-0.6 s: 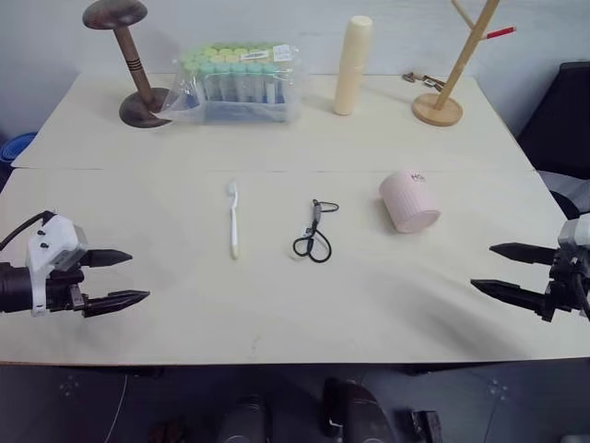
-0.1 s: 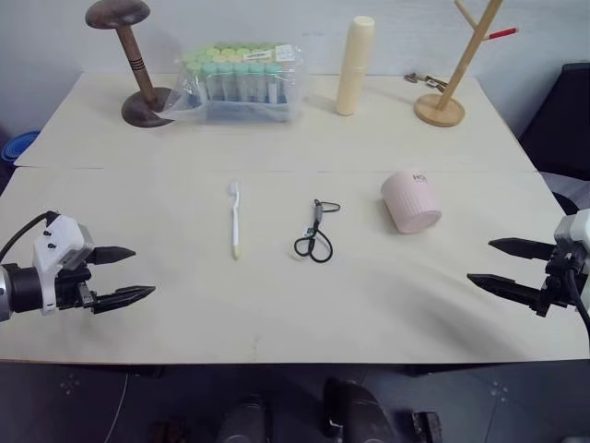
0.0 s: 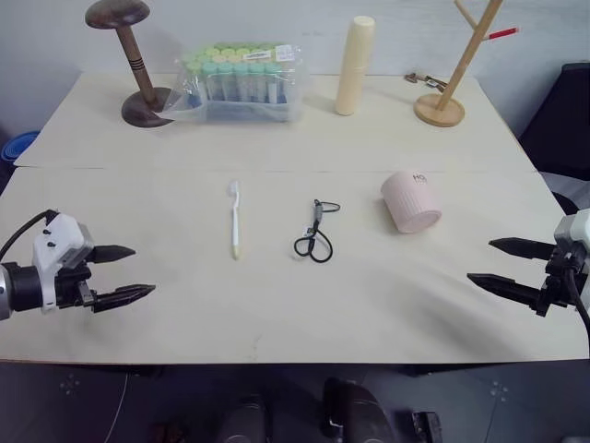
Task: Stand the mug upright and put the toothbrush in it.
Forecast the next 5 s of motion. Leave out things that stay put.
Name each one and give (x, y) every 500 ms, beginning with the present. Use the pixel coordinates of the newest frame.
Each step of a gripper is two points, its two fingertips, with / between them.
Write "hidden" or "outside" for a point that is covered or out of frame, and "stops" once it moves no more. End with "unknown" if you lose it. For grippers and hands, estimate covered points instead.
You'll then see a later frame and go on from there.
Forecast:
black scissors: (315, 233) (316, 233) (317, 233) (309, 224) (289, 202) (102, 235) (96, 248) (91, 251) (80, 258) (77, 261) (67, 269)
pink mug: (410, 200) (411, 200) (413, 200) (411, 200) (406, 198) (420, 205) (408, 199) (399, 200) (374, 202) (363, 198) (302, 184)
white toothbrush: (234, 220) (235, 220) (237, 220) hidden (230, 221) (244, 216) (232, 219) (227, 220) (218, 223) (215, 224) (207, 226)
left gripper: (136, 252)/(156, 287) (216, 234)/(233, 256) (296, 217)/(311, 226) (326, 200)/(333, 205) (305, 172)/(309, 175) (107, 211)/(112, 215) (116, 198)/(126, 208) (232, 124)/(250, 165) (302, 171)/(305, 223) (287, 166)/(295, 214) (230, 171)/(250, 205)
right gripper: (489, 243)/(466, 275) (458, 225)/(430, 259) (428, 207)/(394, 243) (418, 209)/(380, 244) (413, 211)/(375, 244) (363, 220)/(345, 269) (380, 209)/(362, 250) (457, 154)/(426, 169) (400, 188)/(392, 193) (383, 184)/(380, 190) (324, 167)/(322, 175)

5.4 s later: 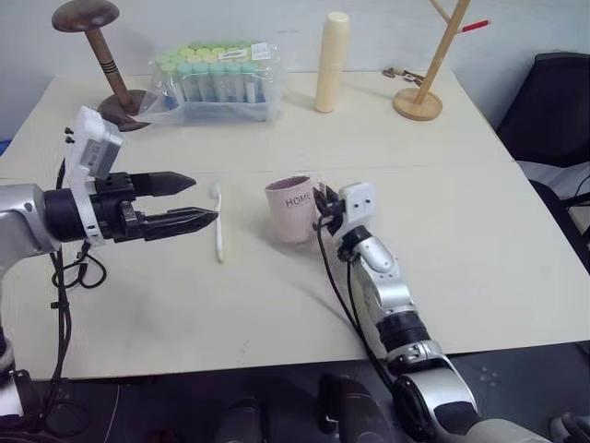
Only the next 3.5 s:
black scissors: (79, 258) (82, 257) (100, 245) (104, 241) (104, 241) (104, 241) (104, 241) hidden
pink mug: (293, 209) (293, 228) (305, 230) (309, 230) (310, 230) (310, 230) (310, 230) (304, 230)
white toothbrush: (218, 222) (220, 221) (234, 218) (239, 217) (249, 194) (289, 74) (337, 154) (307, 197)
left gripper: (196, 182)/(219, 214) (226, 191)/(243, 224) (197, 169)/(230, 180) (240, 197)/(254, 202) (253, 183)/(258, 185) (291, 55)/(297, 58) (337, 146)/(345, 151) (271, 132)/(297, 162)
right gripper: (324, 186)/(313, 189) (342, 192)/(316, 219) (391, 209)/(372, 250) (382, 173)/(365, 227) (383, 169)/(362, 222) (401, 167)/(375, 213) (405, 184)/(378, 225) (414, 180)/(389, 222)

